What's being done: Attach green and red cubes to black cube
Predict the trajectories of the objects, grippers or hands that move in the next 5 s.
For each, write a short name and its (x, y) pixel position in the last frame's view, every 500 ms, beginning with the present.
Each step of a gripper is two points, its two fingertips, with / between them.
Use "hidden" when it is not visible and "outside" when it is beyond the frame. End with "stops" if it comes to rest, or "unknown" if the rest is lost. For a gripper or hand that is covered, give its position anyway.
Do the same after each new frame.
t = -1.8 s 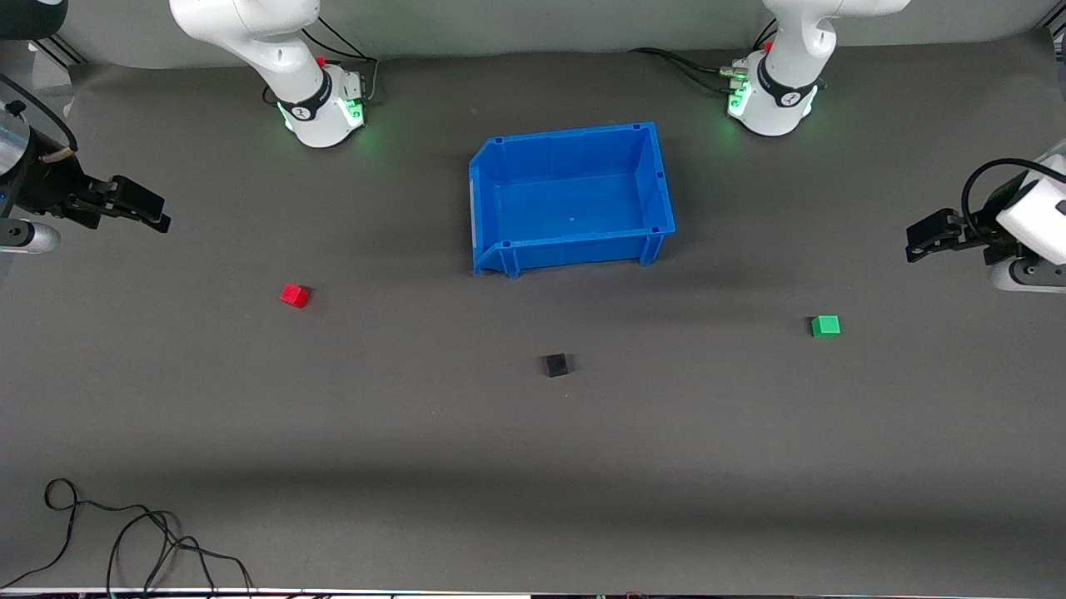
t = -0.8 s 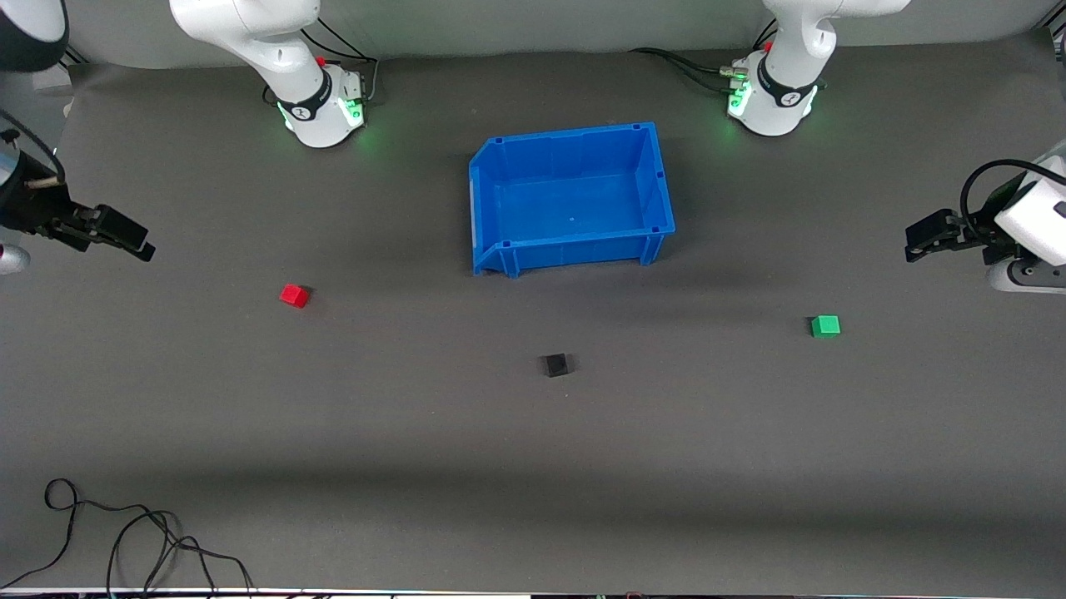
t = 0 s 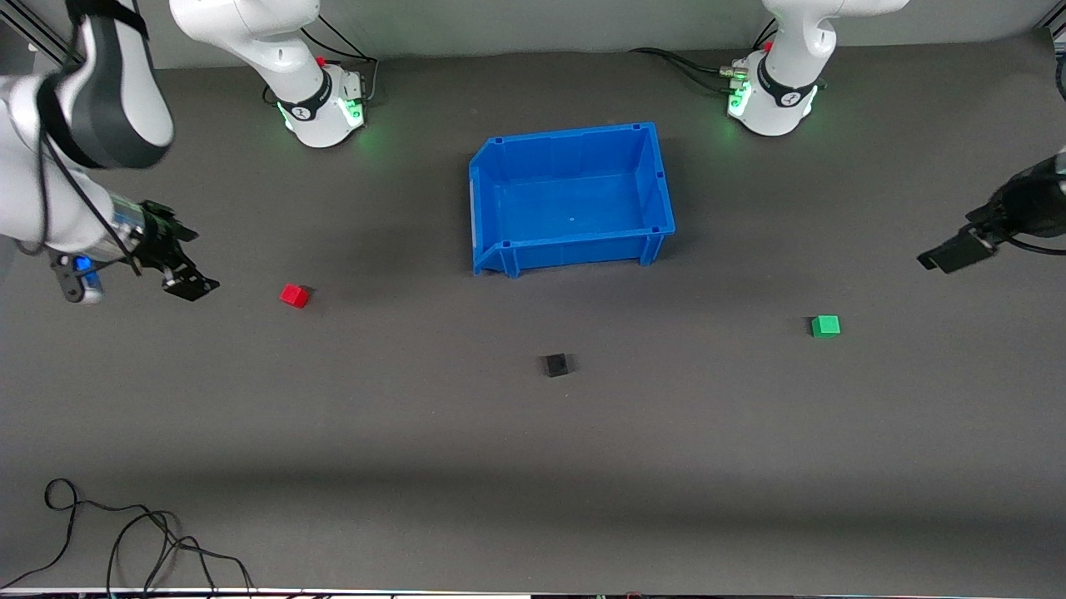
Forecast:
red cube: (295, 296) (295, 296) (295, 296) (295, 296) (294, 298) (293, 305) (300, 318) (360, 332) (430, 354) (496, 354) (508, 365)
green cube: (824, 326) (824, 326) (824, 326) (824, 326) (824, 326) (824, 326) (825, 327) (816, 341) (746, 369) (655, 369) (605, 375)
robot's left gripper: (924, 261)/(969, 223) (953, 272)/(963, 218) (903, 297)/(898, 248) (877, 327)/(862, 282) (852, 339)/(839, 297) (839, 343)/(828, 303) (831, 340)/(823, 313) (830, 353)/(825, 337) (750, 384)/(746, 366) (653, 382)/(651, 365) (605, 386)/(604, 369)
robot's right gripper: (196, 240)/(215, 286) (233, 265)/(242, 310) (266, 271)/(273, 312) (279, 274)/(285, 310) (289, 286)/(293, 316) (290, 298)/(292, 315) (294, 313)/(296, 331) (360, 325)/(362, 344) (426, 350)/(428, 371) (497, 344)/(498, 363) (505, 358)/(504, 376)

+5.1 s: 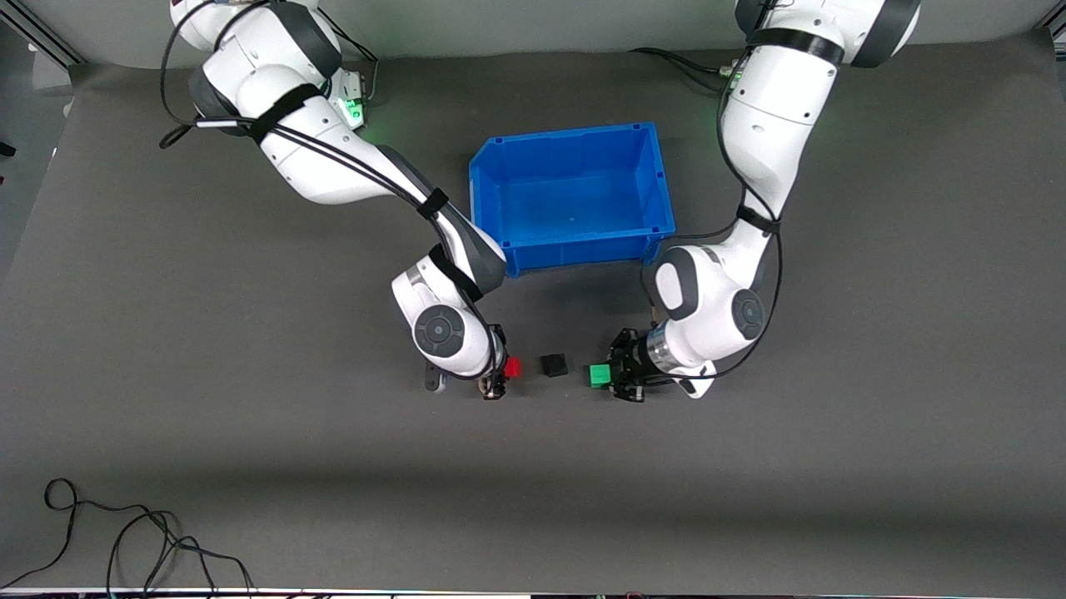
red cube: (510, 366) (528, 360) stops
green cube: (600, 376) (575, 365) (570, 361) stops
robot's left gripper: (603, 386)/(602, 369) (577, 376)/(576, 359) (572, 372)/(571, 355) (569, 371)/(567, 350) (595, 391)/(593, 348) (708, 398)/(715, 351) (838, 359)/(864, 317) (868, 310)/(917, 285) (871, 287)/(937, 289) (895, 274)/(965, 277) (899, 266)/(968, 270)
robot's right gripper: (506, 359)/(505, 378) (524, 351)/(524, 369) (524, 354)/(525, 373) (524, 353)/(524, 376) (513, 360)/(513, 406) (433, 328)/(446, 379) (364, 305)/(397, 348) (243, 264)/(293, 289) (124, 244)/(186, 250) (119, 232)/(182, 236) (142, 232)/(205, 231)

